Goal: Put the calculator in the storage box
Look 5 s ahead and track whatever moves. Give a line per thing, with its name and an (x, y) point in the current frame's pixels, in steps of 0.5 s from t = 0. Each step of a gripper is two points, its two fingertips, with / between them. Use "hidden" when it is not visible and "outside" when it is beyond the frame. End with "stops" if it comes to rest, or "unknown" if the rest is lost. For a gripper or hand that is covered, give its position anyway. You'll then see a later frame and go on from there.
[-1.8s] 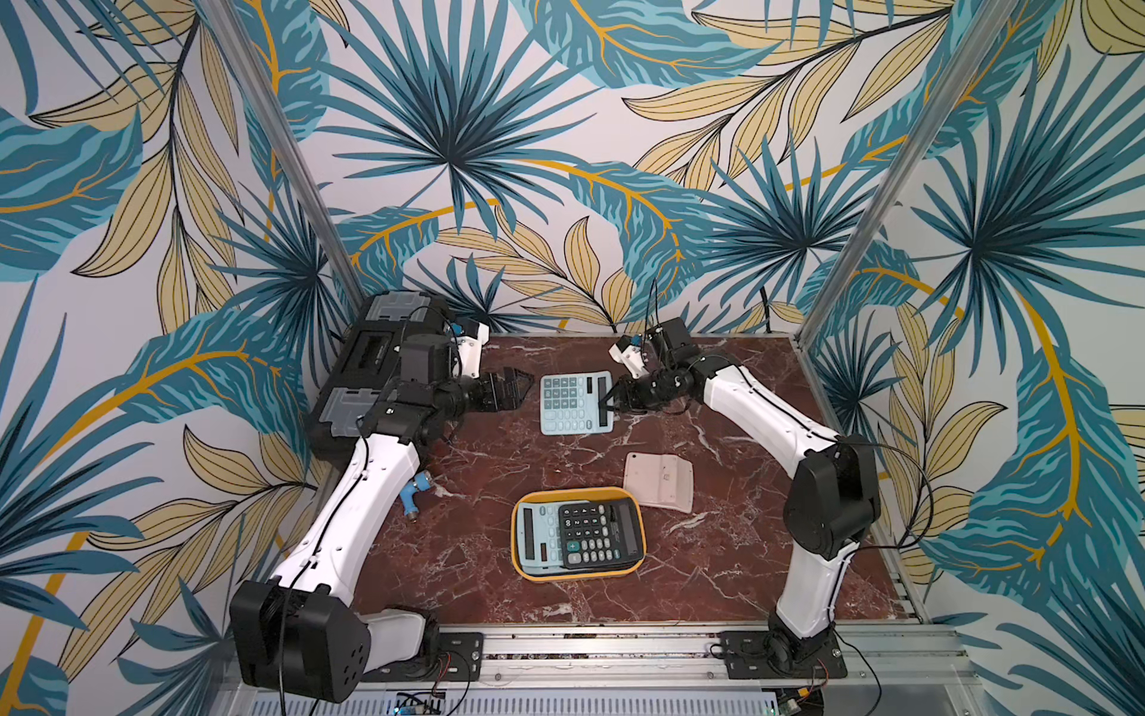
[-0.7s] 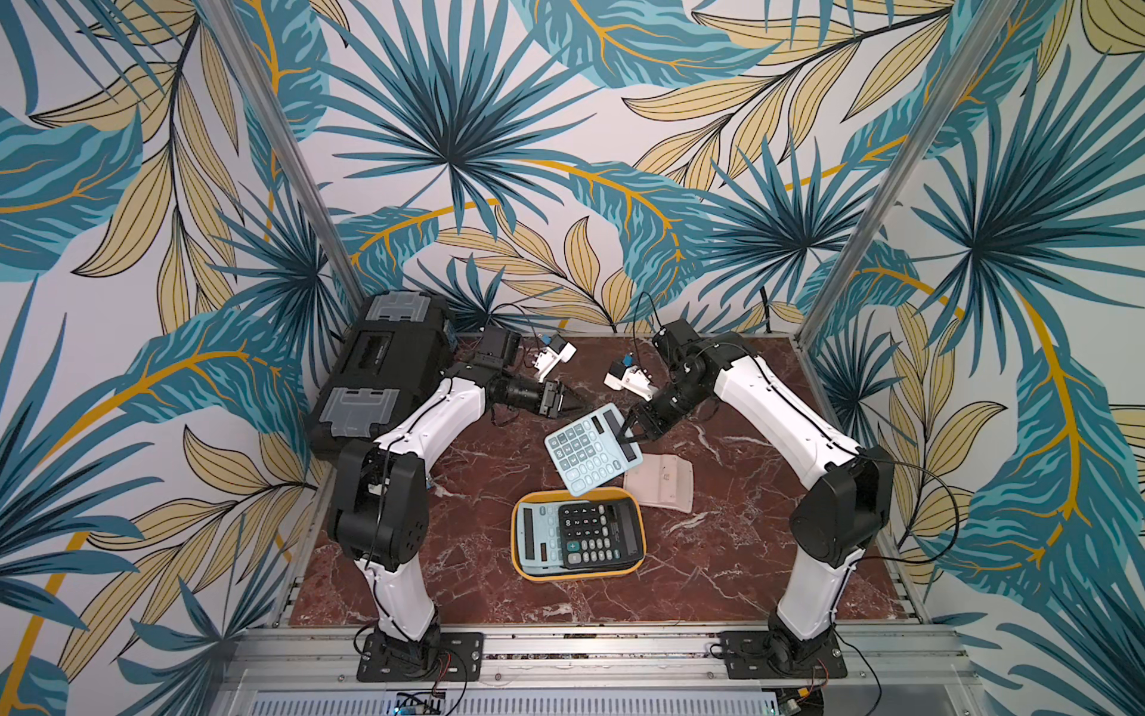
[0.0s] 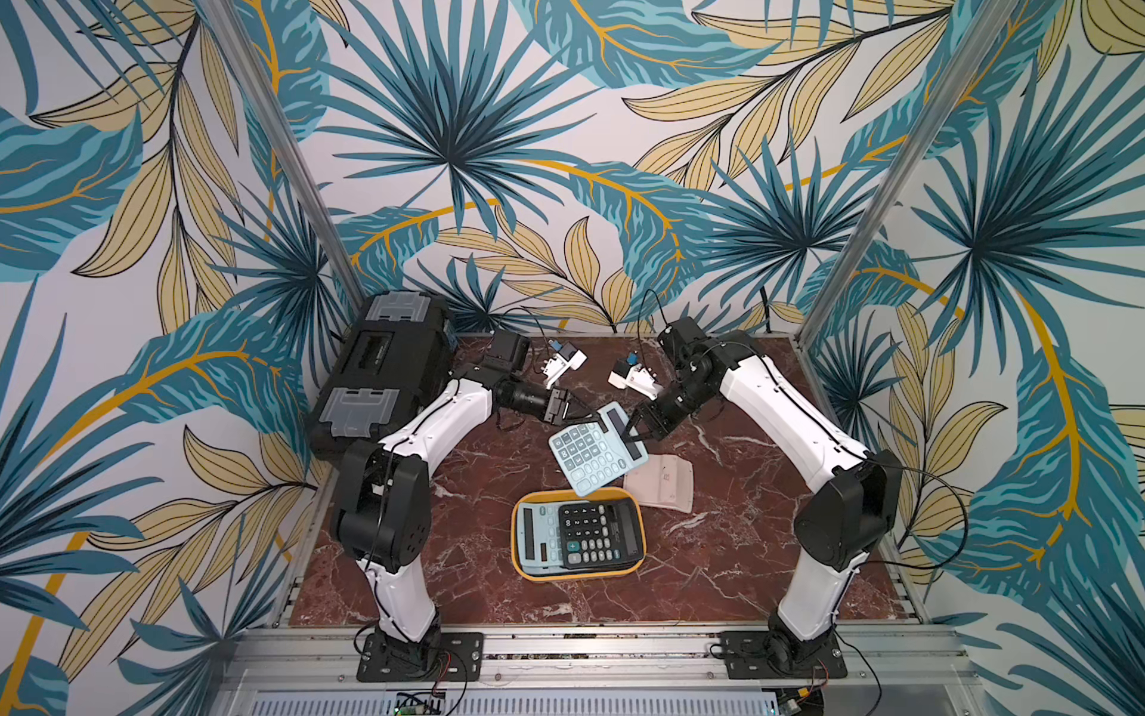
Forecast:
light blue calculator: (598, 449) (599, 442) (599, 440) (594, 435) (580, 403) (584, 393) (587, 387) (589, 387) (594, 389) (605, 386) (598, 408)
left gripper: (601, 410)/(590, 422) (601, 419)/(596, 426) (603, 417)/(598, 424) (594, 413)/(589, 421) (571, 385)/(567, 394) (571, 380)/(568, 390) (570, 378)/(569, 389) (570, 380)/(570, 390) (573, 381)/(573, 390) (564, 380)/(564, 393) (556, 412)/(552, 429)
right gripper: (624, 431)/(630, 439) (624, 428)/(630, 435) (624, 421)/(632, 430) (626, 412)/(632, 421) (619, 410)/(624, 419) (604, 400)/(612, 413) (597, 397)/(605, 412) (600, 403)/(607, 415) (602, 405)/(608, 417) (611, 401)/(616, 412) (608, 417)/(613, 425)

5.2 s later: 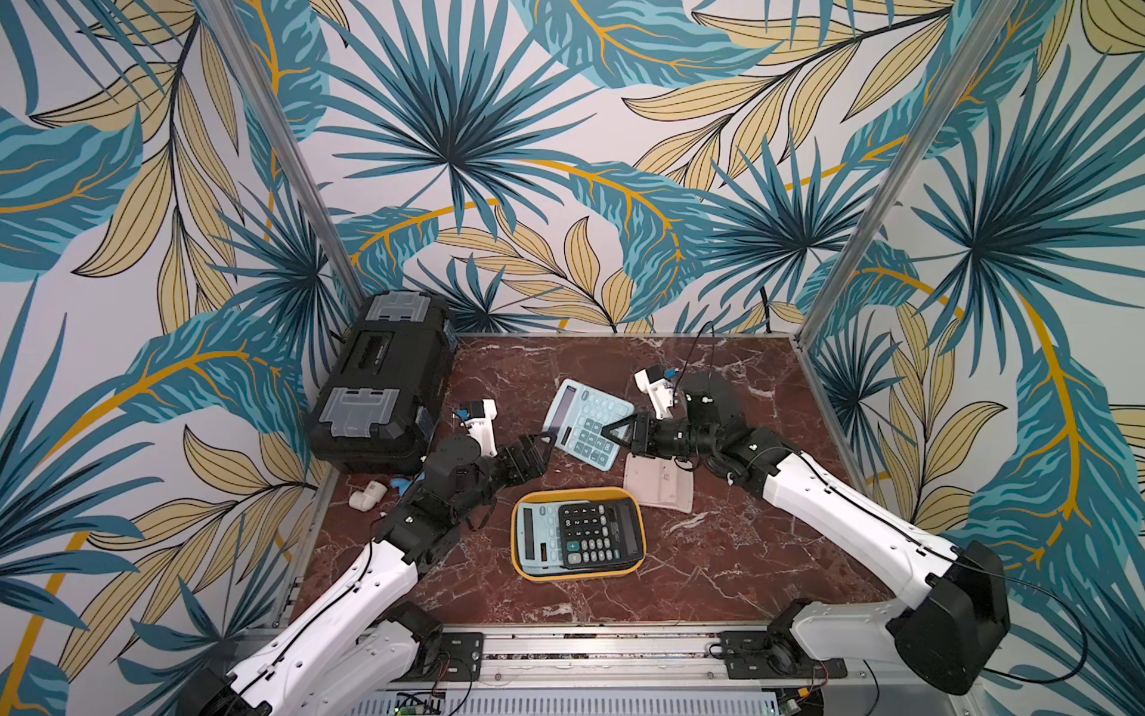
light blue calculator: (589, 424) (567, 483) (563, 500) (561, 516) (557, 526) (558, 530) stops
left gripper: (556, 433)/(549, 451) (546, 460)/(540, 478) (543, 460)/(537, 479) (541, 460)/(535, 480) (542, 458)/(535, 478) (542, 456)/(535, 476) (542, 458)/(535, 478) (544, 462)/(537, 480) (546, 474)/(538, 490) (551, 458)/(544, 476) (590, 415)/(583, 430)
right gripper: (601, 430)/(607, 437) (583, 482)/(590, 487) (577, 497)/(584, 502) (572, 511)/(579, 516) (569, 517)/(578, 522) (574, 523)/(583, 526) (580, 519)/(590, 526) (592, 512)/(601, 519) (601, 510)/(608, 521) (617, 490)/(624, 505) (649, 494)/(657, 507)

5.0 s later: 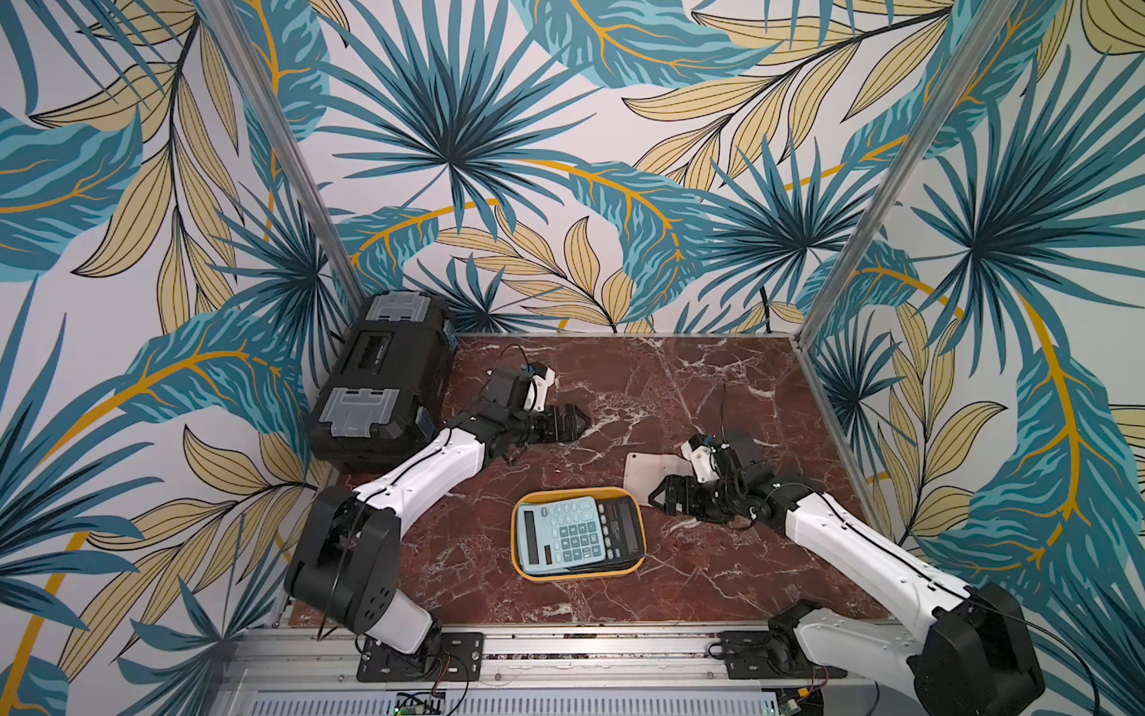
pink calculator: (658, 482) (658, 480) (656, 475) (653, 468) (649, 458) (658, 447) (666, 437) (655, 415) (644, 430) (639, 428) (633, 426)
left gripper: (590, 415)/(583, 430) (629, 414)/(620, 426) (652, 423)/(641, 434) (656, 431)/(646, 441) (653, 439)/(644, 446) (649, 428)/(640, 439) (644, 417)/(635, 431) (644, 444)/(626, 433) (644, 460)/(619, 437) (640, 450)/(618, 438) (636, 440)/(618, 439)
right gripper: (649, 494)/(657, 507) (643, 496)/(651, 509) (638, 483)/(647, 496) (642, 468)/(651, 481) (644, 451)/(651, 462) (653, 442)/(659, 452) (662, 433)/(667, 442) (653, 413)/(658, 422) (648, 422)/(653, 430) (642, 422)/(648, 430) (637, 422)/(642, 430)

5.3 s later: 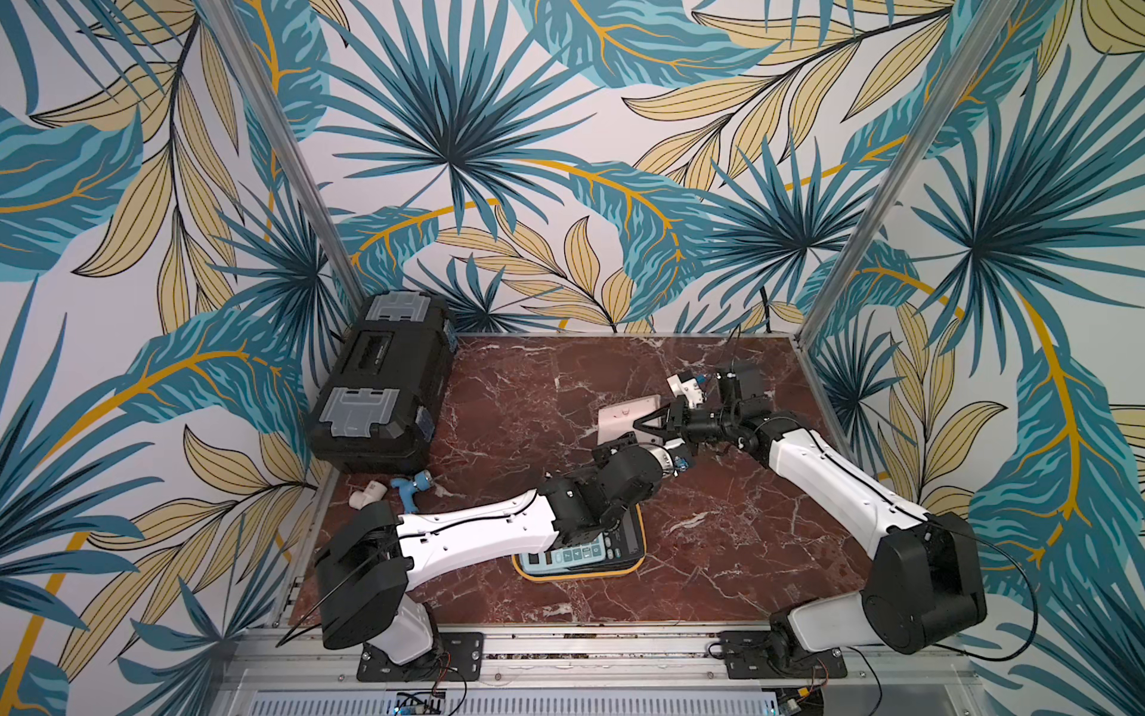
pink calculator: (630, 424) (627, 427) (623, 429) (614, 431) (599, 406) (611, 395) (613, 401) (615, 409) (615, 415) (616, 427) (614, 465)
left gripper: (633, 433)/(617, 440) (631, 433)/(617, 438) (628, 432)/(617, 437) (619, 430)/(612, 433) (590, 405)/(583, 408) (589, 388)/(583, 395) (589, 394)/(584, 401) (589, 402)/(585, 409) (588, 408)/(584, 415) (581, 413)/(577, 422) (561, 427)/(555, 440)
right gripper: (633, 422)/(639, 430) (642, 418)/(648, 426) (650, 413)/(658, 423) (666, 406)/(673, 419) (678, 410)/(683, 421) (675, 413)/(680, 424) (665, 411)/(670, 420) (654, 408)/(659, 416) (646, 406)/(651, 413) (646, 415)/(651, 422) (641, 448)/(647, 456)

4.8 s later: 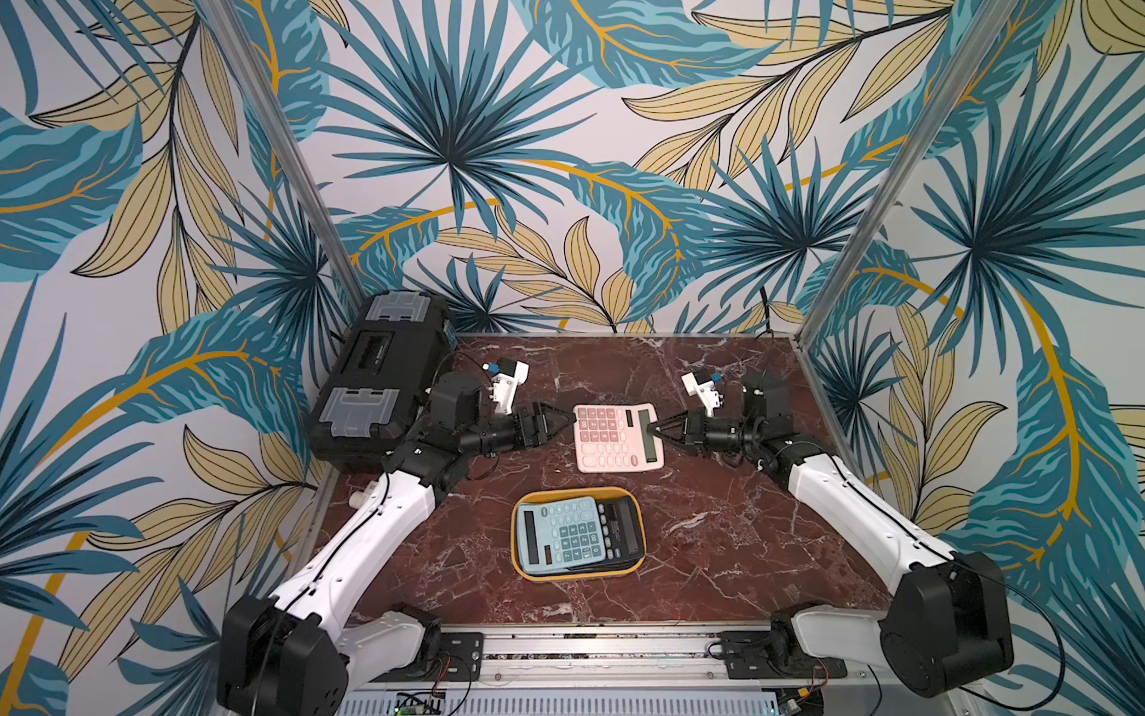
pink calculator: (619, 439) (608, 492) (600, 516) stops
left gripper: (574, 417)/(569, 428) (547, 437)/(540, 454) (543, 446)/(536, 464) (542, 450)/(535, 468) (542, 450)/(535, 468) (542, 451)/(535, 469) (544, 454)/(537, 471) (528, 458)/(523, 477) (484, 455)/(481, 496) (476, 461)/(480, 500) (461, 454)/(470, 490)
right gripper: (648, 424)/(653, 431) (635, 474)/(640, 481) (627, 498)/(633, 505) (626, 506)/(632, 514) (625, 509)/(633, 517) (624, 512)/(633, 521) (631, 510)/(638, 521) (636, 500)/(644, 513) (656, 478)/(675, 506) (706, 472)/(708, 504) (722, 458)/(718, 488)

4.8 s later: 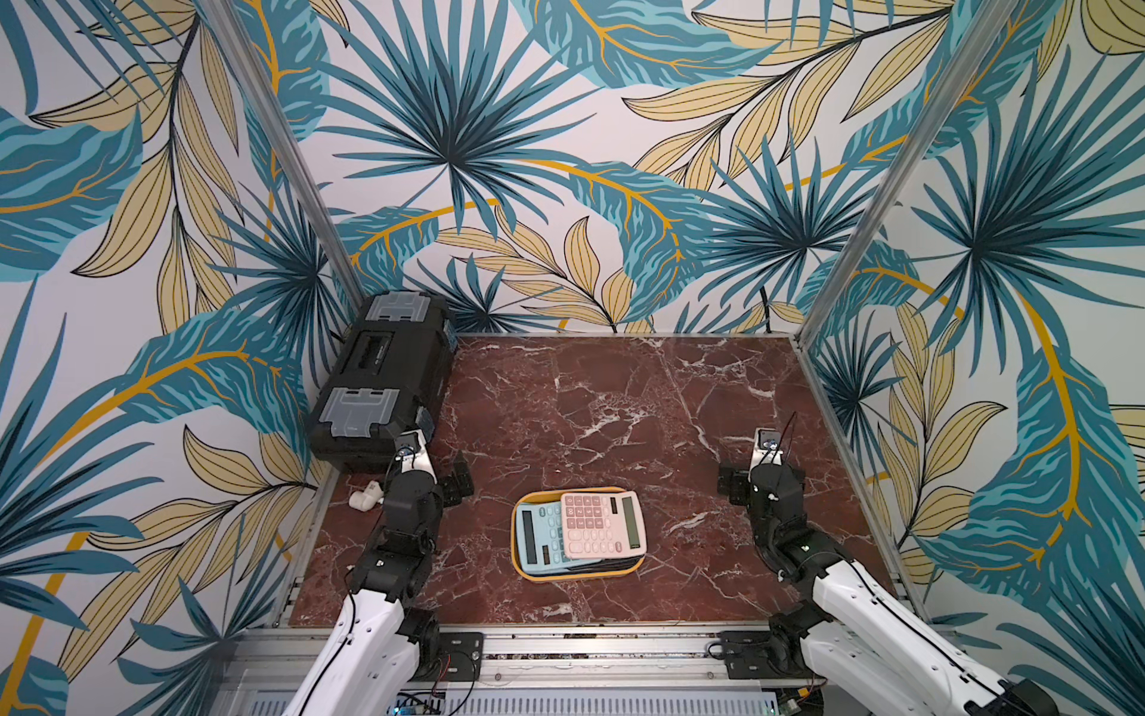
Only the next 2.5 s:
left gripper: (460, 453)/(470, 490) (464, 456)/(470, 490) (472, 451)/(476, 483) (481, 443)/(483, 471) stops
right gripper: (721, 464)/(717, 494) (724, 447)/(719, 477) (726, 438)/(721, 466) (719, 433)/(714, 458) stops

